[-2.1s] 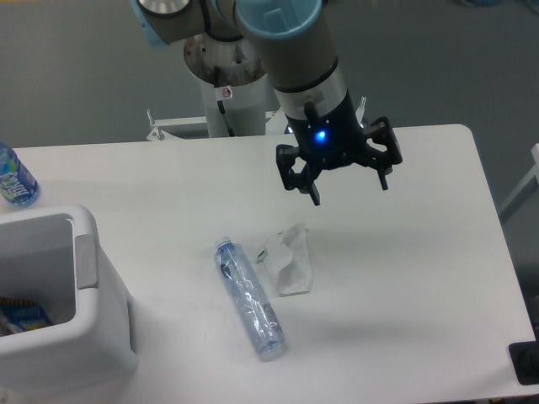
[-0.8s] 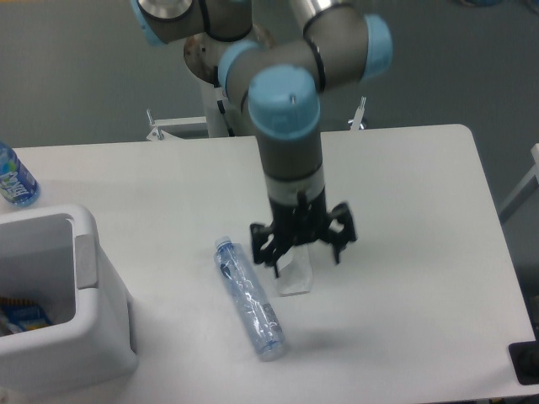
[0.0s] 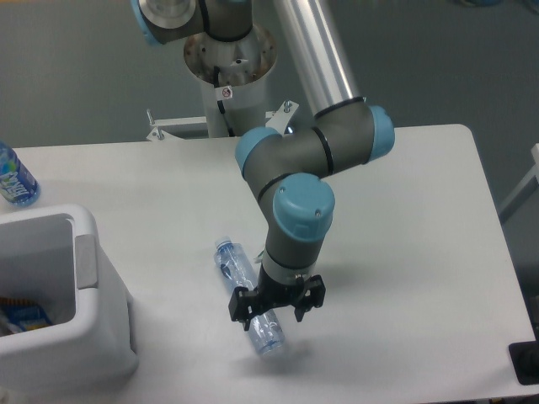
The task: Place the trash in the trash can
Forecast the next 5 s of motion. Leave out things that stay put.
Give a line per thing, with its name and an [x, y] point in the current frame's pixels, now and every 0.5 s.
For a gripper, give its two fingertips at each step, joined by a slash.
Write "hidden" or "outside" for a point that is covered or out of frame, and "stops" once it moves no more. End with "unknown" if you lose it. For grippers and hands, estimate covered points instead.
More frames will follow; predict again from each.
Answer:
clear plastic bottle: [250, 299] [250, 299] [250, 299] [250, 299] [249, 298] [250, 296] [261, 302] [286, 326] [250, 305] [170, 275] [101, 262]
gripper: [296, 318]/[247, 326] [296, 327]/[250, 337] [288, 330]/[242, 340] [284, 330]/[239, 340] [277, 335]/[247, 341] [276, 335]/[249, 340] [284, 334]/[254, 339] [328, 368]/[290, 378] [308, 337]/[263, 348] [203, 305]/[149, 311] [126, 283]/[67, 285]

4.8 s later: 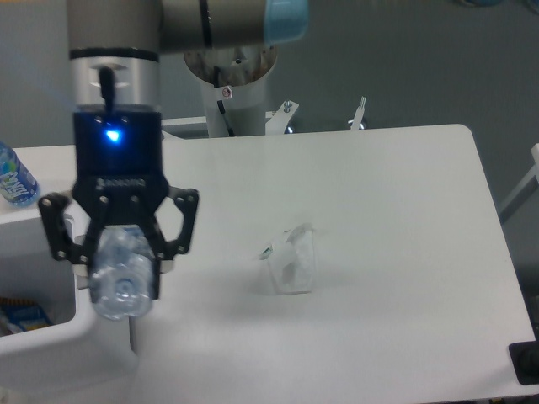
clear plastic bottle: [120, 260] [76, 264] [32, 268] [19, 275] [14, 288] [21, 300] [28, 304] stops
gripper: [156, 293]/[100, 297] [77, 280]/[16, 279] [37, 298]/outside [32, 312]/outside [22, 330]/outside [26, 339]/outside [81, 329]/outside [297, 272]/[241, 296] [324, 245]/[277, 245] [321, 242]/[276, 237] [313, 251]/[270, 244]

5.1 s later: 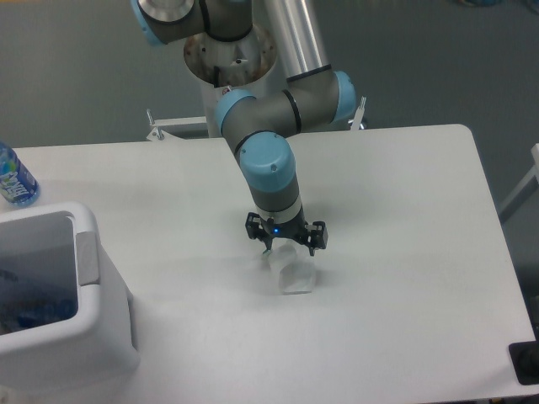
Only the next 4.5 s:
crumpled clear plastic wrapper: [291, 259] [295, 261] [301, 282] [305, 318] [249, 332] [139, 316] [62, 293] [38, 288] [38, 293] [38, 293]
gripper: [313, 252]/[271, 245] [298, 259]/[281, 257] [292, 263]/[291, 263] [294, 301]/[292, 301] [251, 322]/[249, 323] [120, 300]/[117, 300] [7, 270]/outside [34, 271]/outside [147, 284]/[74, 298] [289, 268]/[228, 289]

